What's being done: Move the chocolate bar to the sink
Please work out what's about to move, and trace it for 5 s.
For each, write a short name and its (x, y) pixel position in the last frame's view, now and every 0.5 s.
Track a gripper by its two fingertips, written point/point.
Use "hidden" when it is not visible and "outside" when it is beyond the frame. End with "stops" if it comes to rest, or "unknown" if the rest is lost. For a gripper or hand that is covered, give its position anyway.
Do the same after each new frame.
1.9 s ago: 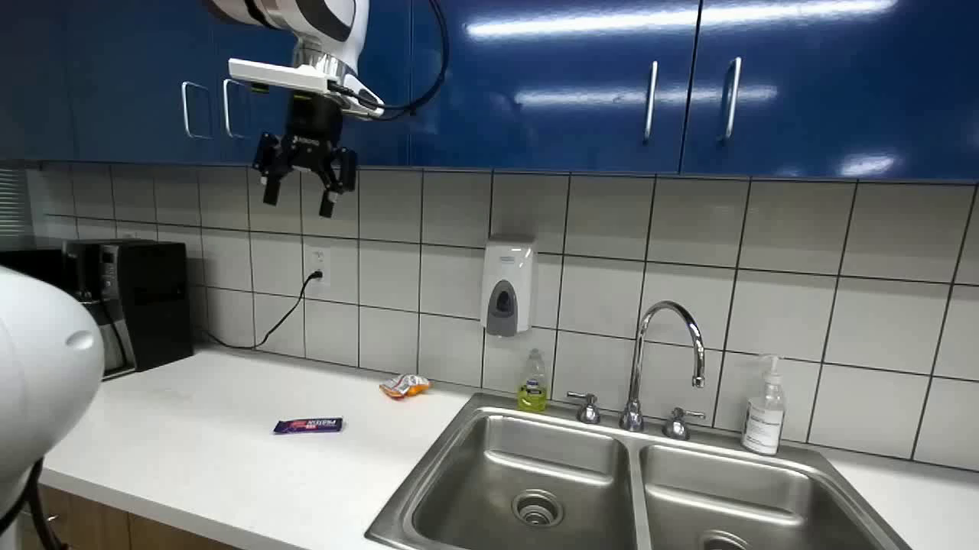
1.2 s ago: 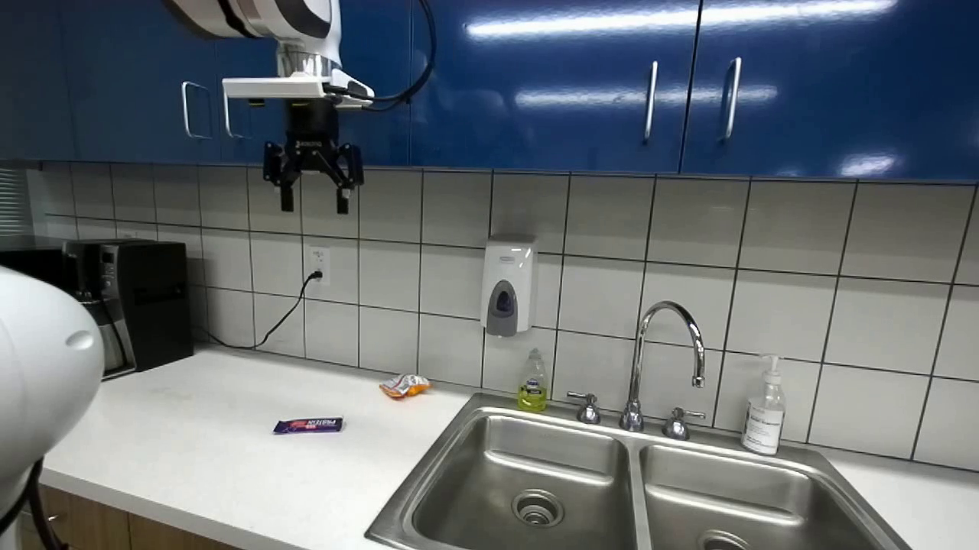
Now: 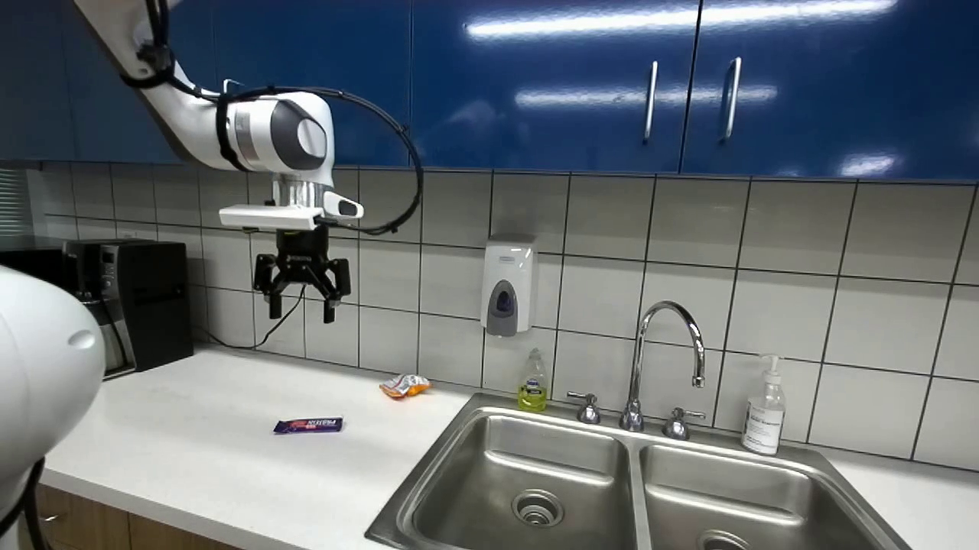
gripper: (329, 321)/(278, 319) (334, 380)/(286, 376) (340, 402)/(295, 399) (338, 394)/(294, 394) (326, 397)/(281, 397) (326, 400)/(281, 401) (326, 404)/(281, 405) (331, 414)/(287, 415) stops

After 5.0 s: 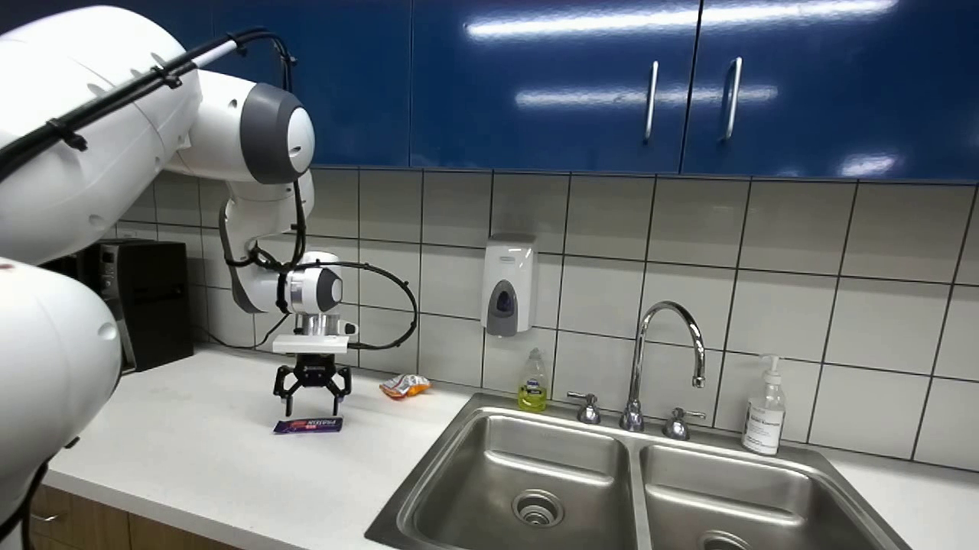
gripper: (335, 414)/(291, 416) (333, 414)/(292, 413) (328, 411)/(293, 404) (327, 411)/(301, 401) (325, 418)/(306, 407) (324, 420)/(309, 408) (322, 424)/(310, 412) (323, 433)/(312, 421) stops

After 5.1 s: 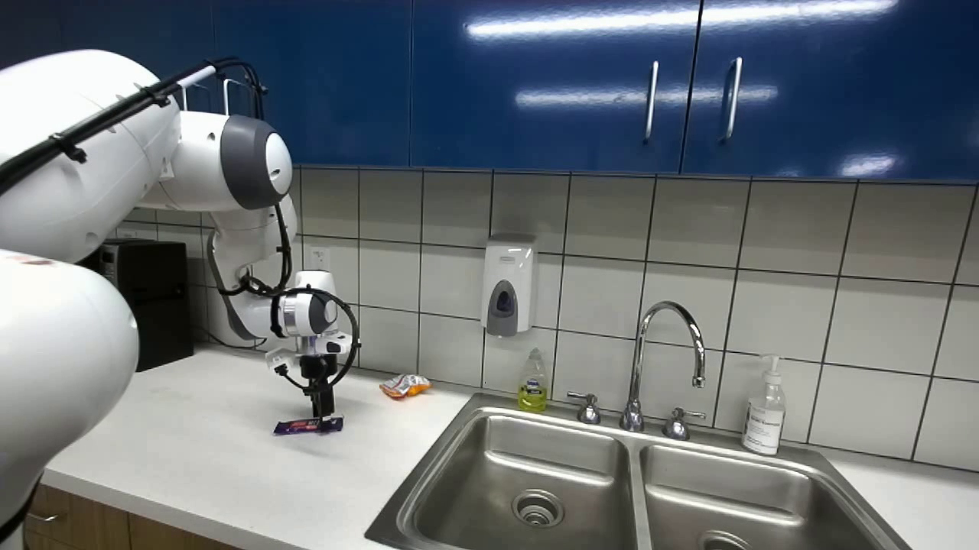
purple chocolate bar: (309, 425) (309, 425) (309, 424) (307, 420) (302, 414) (297, 408) (294, 403) (299, 398) (314, 395) (339, 397) (372, 404)
gripper: (328, 429)/(318, 417) (326, 431)/(316, 418) (322, 426)/(318, 420) (322, 425)/(318, 420) (324, 411)/(320, 406) (312, 403)/(304, 399) (307, 407)/(296, 404) (312, 400)/(300, 397) (328, 399)/(316, 396) (353, 400)/(341, 396) (383, 408)/(372, 403)

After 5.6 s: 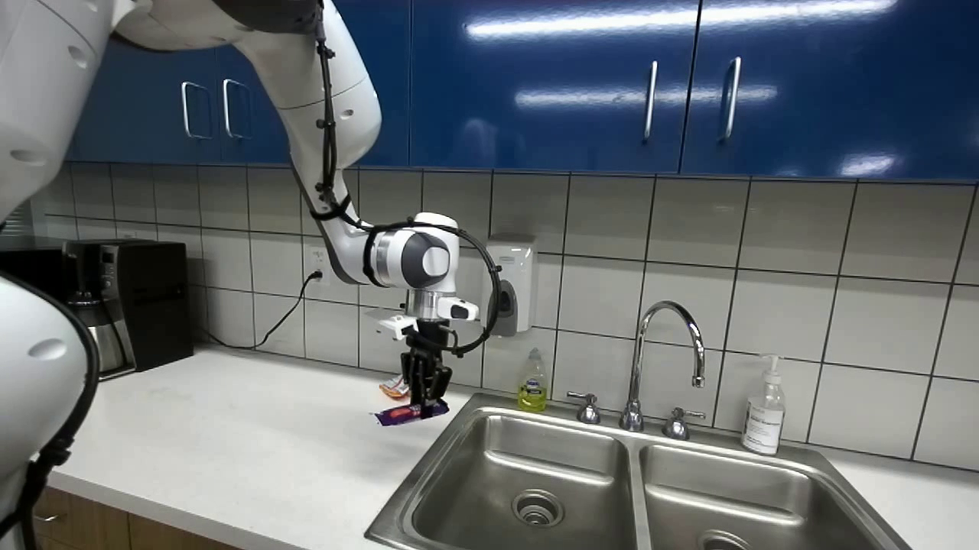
purple chocolate bar: (411, 412) (449, 421) (474, 432) (483, 449) (485, 468) (486, 488) (486, 503) (486, 518) (487, 530) (488, 536) (491, 539)
gripper: (427, 418)/(416, 412) (465, 428)/(454, 421) (492, 437)/(481, 430) (499, 455)/(488, 449) (501, 475)/(490, 468) (501, 491)/(490, 485) (499, 512)/(487, 505) (503, 521)/(491, 514) (503, 535)/(491, 528) (505, 542)/(493, 534) (505, 544)/(492, 536)

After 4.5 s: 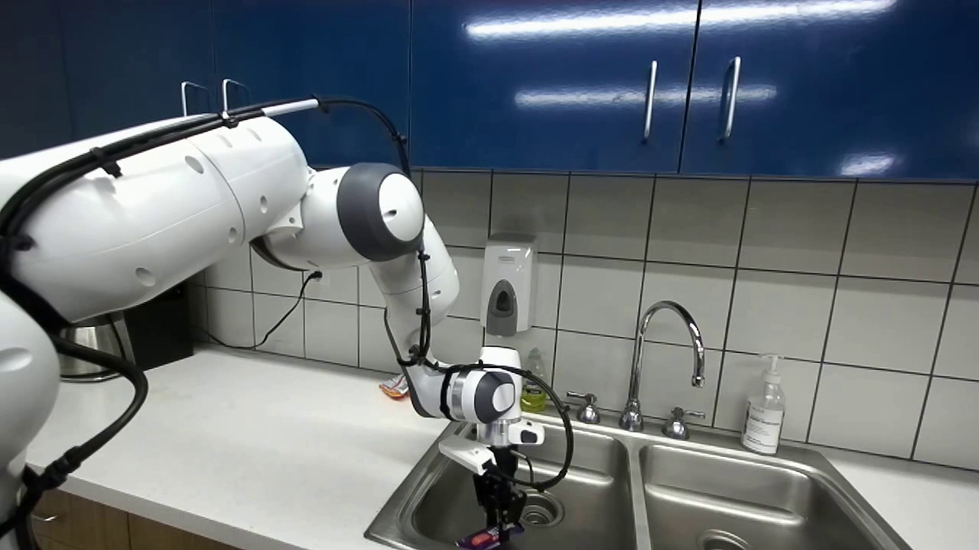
gripper: (505, 542)/(493, 534) (505, 544)/(493, 536) (511, 539)/(484, 524) (515, 516)/(485, 501) (518, 499)/(488, 485) (511, 477)/(481, 464) (479, 450)/(447, 439) (423, 428)/(389, 419) (379, 424)/(341, 416) (354, 422)/(311, 417) (340, 426)/(294, 422)

